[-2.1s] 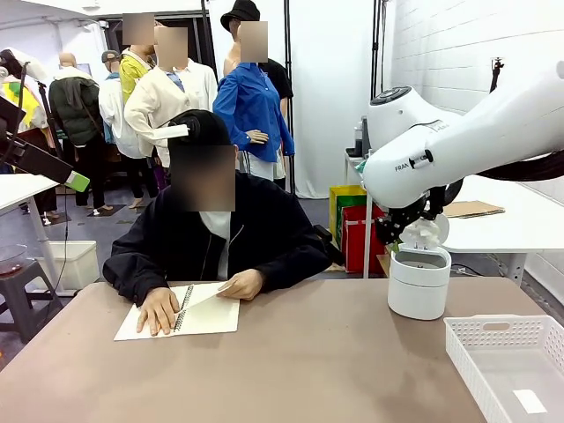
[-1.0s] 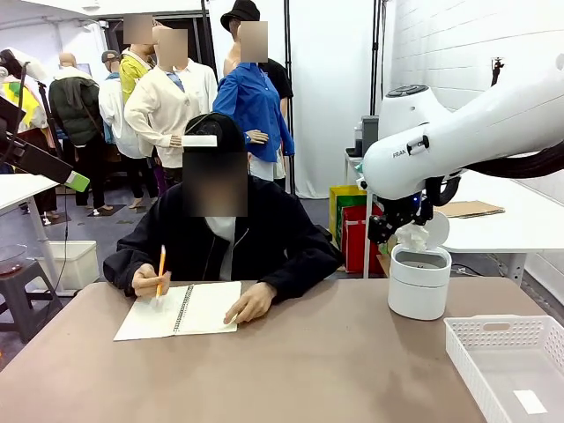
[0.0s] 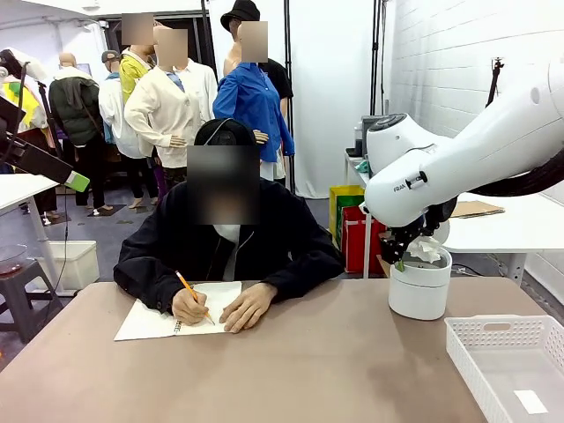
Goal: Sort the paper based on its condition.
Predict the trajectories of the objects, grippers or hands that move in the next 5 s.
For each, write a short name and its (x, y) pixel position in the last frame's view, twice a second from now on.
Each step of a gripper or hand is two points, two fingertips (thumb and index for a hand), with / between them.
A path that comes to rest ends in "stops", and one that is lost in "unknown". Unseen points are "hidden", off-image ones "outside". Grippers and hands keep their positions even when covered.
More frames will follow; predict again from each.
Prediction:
crumpled white paper: (425, 250) (425, 258) (426, 264) (427, 266) stops
orange pencil: (195, 298) (192, 296) (190, 296) (190, 297) (190, 297) (187, 296) (187, 296) (186, 296) (174, 297) (166, 302) (171, 305)
hand on the left: (204, 300)/(205, 313) (200, 296)/(202, 311) (198, 296)/(201, 310) (198, 298)/(201, 311) (198, 298)/(200, 311) (195, 297)/(198, 311) (195, 297)/(197, 311) (194, 297)/(195, 311) (182, 305)/(181, 319) (174, 317)/(167, 332) (179, 317)/(173, 333)
hand on the right: (225, 308)/(221, 321) (224, 308)/(220, 320) (222, 303)/(214, 318) (221, 300)/(211, 317) (221, 300)/(211, 317) (221, 300)/(211, 317) (221, 300)/(211, 317) (221, 300)/(211, 317) (222, 302)/(217, 319) (225, 303)/(230, 316) (224, 300)/(230, 307)
robot's right gripper: (429, 249)/(401, 269) (426, 261)/(401, 281) (427, 272)/(404, 294) (407, 260)/(385, 281) (391, 237)/(369, 260) (365, 234)/(342, 254) (374, 236)/(351, 257) (373, 236)/(350, 257) (350, 232)/(327, 253) (324, 211)/(300, 235) (321, 177)/(292, 194)

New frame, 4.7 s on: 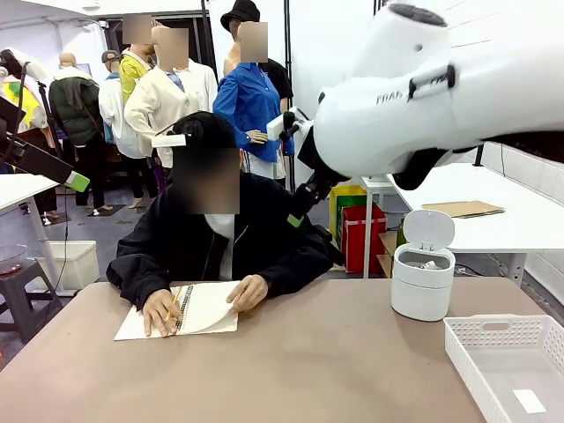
white notebook page: (210, 305) (209, 298) (210, 293) (212, 286) (230, 273) (247, 281) (245, 275) (225, 265) (192, 265) (173, 269) hidden
orange pencil: (173, 305) (171, 305) (170, 306) (171, 308) (170, 311) (168, 316) stops
hand on the left: (181, 317)/(175, 332) (178, 316)/(171, 333) (177, 315)/(170, 333) (178, 314)/(171, 333) (177, 320)/(166, 335) (171, 328)/(155, 339) (168, 314)/(155, 328) (186, 261)/(192, 281) (189, 244)/(202, 254) (169, 265)/(178, 277) (184, 259)/(203, 277)
hand on the right: (227, 300)/(233, 310) (222, 300)/(228, 305) (220, 296)/(227, 298) (223, 288)/(229, 290) (238, 281)/(240, 286) (258, 283)/(261, 288) (265, 275)/(264, 285) (241, 260)/(237, 271) (199, 249)/(186, 252) (182, 253)/(174, 240) (178, 254)/(169, 257)
robot's right gripper: (319, 199)/(293, 222) (326, 162)/(295, 176) (333, 143)/(301, 154) stops

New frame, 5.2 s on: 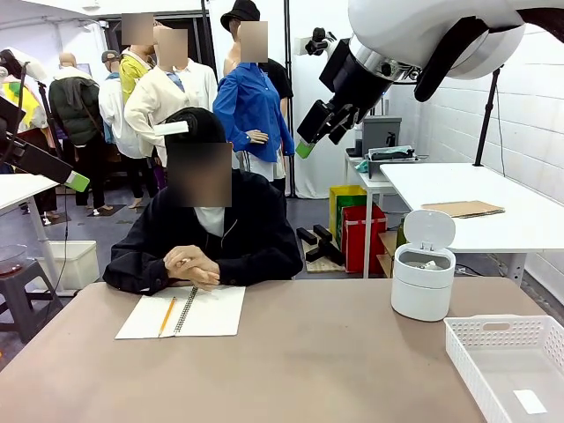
white notebook page: (213, 309) (213, 309) (213, 309) (213, 309) (213, 309) (212, 309) (205, 306) (198, 304) (193, 302) stops
spiral notebook: (184, 312) (184, 312) (184, 312) (184, 312) (184, 312) (183, 312) (176, 311) (169, 309) (164, 308) stops
orange pencil: (167, 317) (167, 317) (167, 317) (167, 317) (167, 317) (168, 315) (175, 306) (181, 297) (188, 289) stops
hand on the left: (189, 256)/(213, 277) (164, 261)/(206, 263) (164, 263)/(198, 262) (163, 262)/(197, 260) (162, 263)/(190, 264) (168, 268)/(177, 283) (178, 275)/(185, 290) (187, 283)/(193, 297) (196, 289)/(201, 302) (201, 291)/(204, 303) (201, 291)/(204, 302)
hand on the right: (176, 255)/(167, 263) (238, 255)/(243, 267) (306, 323)/(315, 331) (265, 296)/(258, 305) (221, 290)/(214, 306) (227, 293)/(219, 305) (226, 294)/(218, 308) (225, 296)/(218, 310) (224, 297)/(217, 313) (222, 299)/(215, 317) (221, 299)/(214, 317)
robot's right gripper: (332, 142)/(301, 153) (332, 142)/(301, 153) (332, 142)/(301, 153) (332, 142)/(301, 153) (351, 173)/(319, 181) (357, 218)/(323, 220) (362, 253)/(326, 255) (365, 281)/(330, 288) (366, 273)/(331, 280) (357, 291)/(322, 299) (347, 308)/(314, 317)

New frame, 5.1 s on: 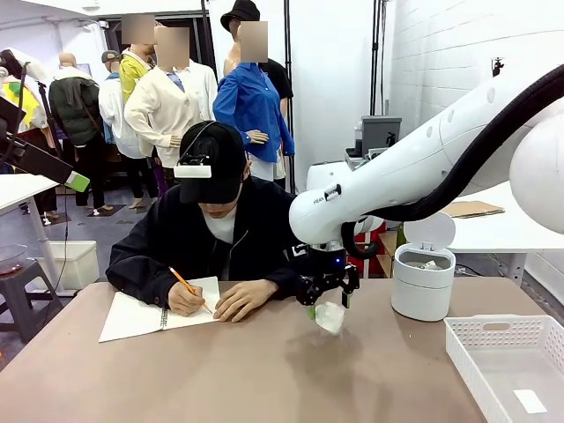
white notebook page: (330, 317) (332, 318) (332, 318) (332, 318) (333, 318) (333, 318) (333, 318) (331, 297) (351, 244) (395, 219) (425, 216)
orange pencil: (190, 290) (190, 289) (189, 287) (186, 286) (183, 286) (179, 286) (173, 286) (192, 283) stops
hand on the left: (201, 291)/(204, 302) (198, 287)/(203, 300) (196, 287)/(201, 299) (193, 286)/(197, 298) (191, 286)/(194, 299) (186, 286)/(188, 300) (180, 286)/(180, 301) (198, 281)/(202, 293) stops
robot's right gripper: (345, 309)/(312, 318) (344, 313)/(311, 322) (344, 312)/(311, 322) (344, 312)/(311, 322) (346, 313)/(313, 323) (348, 314)/(315, 323) (343, 317)/(320, 324) (334, 306)/(323, 309) (350, 249)/(337, 252) (406, 214)/(393, 216) (435, 215)/(422, 217)

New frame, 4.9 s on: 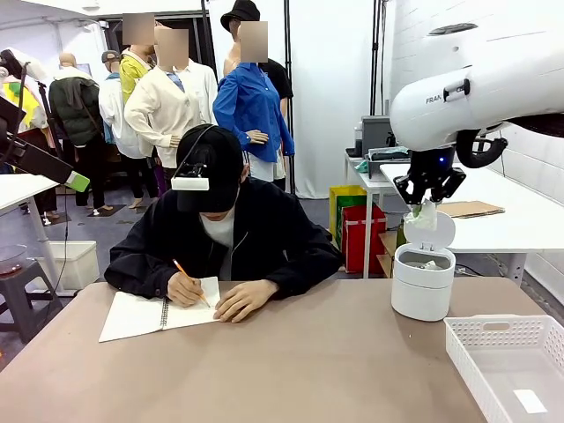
white notebook page: (422, 216) (437, 218) (432, 240) (427, 261) (426, 266) stops
white notebook page: (193, 302) (193, 302) (193, 302) (193, 302) (195, 303) (210, 304) (220, 304) (220, 293) (222, 284) (223, 281) (232, 282)
spiral notebook: (164, 308) (164, 308) (164, 308) (164, 308) (165, 308) (181, 308) (191, 308) stops
orange pencil: (192, 284) (186, 283) (179, 283) (165, 278) (154, 293) (165, 307) (175, 311) stops
hand on the left: (198, 282)/(202, 293) (193, 282)/(195, 294) (186, 282)/(185, 296) (173, 277)/(174, 291) (166, 290)/(165, 305) (178, 312)/(162, 327) (186, 313)/(173, 330) (186, 308)/(184, 325) stops
hand on the right: (221, 299)/(214, 317) (221, 299)/(214, 317) (221, 299)/(214, 317) (221, 299)/(214, 317) (213, 292)/(210, 312) (201, 302)/(206, 323) (206, 300)/(206, 319) (212, 288)/(212, 300) (222, 288)/(228, 292) (233, 288)/(241, 287) (238, 286)/(245, 284)
robot's right gripper: (431, 214)/(418, 215) (445, 217)/(432, 218) (450, 216)/(429, 218) (463, 211)/(422, 216) (452, 207)/(411, 214) (459, 207)/(418, 213) (459, 207)/(418, 213) (438, 203)/(398, 211) (375, 182)/(340, 198) (339, 162)/(310, 175) (336, 148)/(307, 156)

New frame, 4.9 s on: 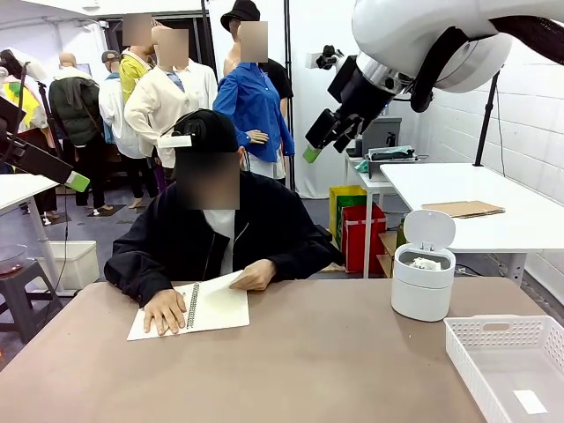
white notebook page: (222, 286) (253, 276) (257, 275) (228, 264) (213, 265) (201, 270) hidden (263, 266) (325, 323) stops
hand on the left: (185, 310)/(183, 327) (183, 305)/(178, 322) (178, 292)/(164, 310) (204, 245)/(214, 271) (200, 248)/(222, 269) (188, 264)/(219, 276) (175, 262)/(214, 281) (175, 265)/(211, 269) (175, 262)/(204, 259) stops
hand on the right: (230, 286)/(238, 284) (253, 286)/(261, 283) (255, 284)/(263, 282) (228, 261)/(235, 272) (209, 255)/(207, 266) (191, 254)/(180, 260) (204, 248)/(196, 256) (248, 266)/(255, 269) (306, 335)/(334, 340) (229, 292)/(226, 305) (230, 291)/(232, 301)
robot's right gripper: (336, 151)/(307, 159) (335, 146)/(305, 154) (335, 147)/(305, 154) (335, 147)/(305, 154) (335, 147)/(305, 154) (335, 147)/(305, 154) (335, 147)/(305, 154) (335, 147)/(305, 154) (335, 147)/(305, 154) (335, 148)/(305, 156) (334, 204)/(306, 209)

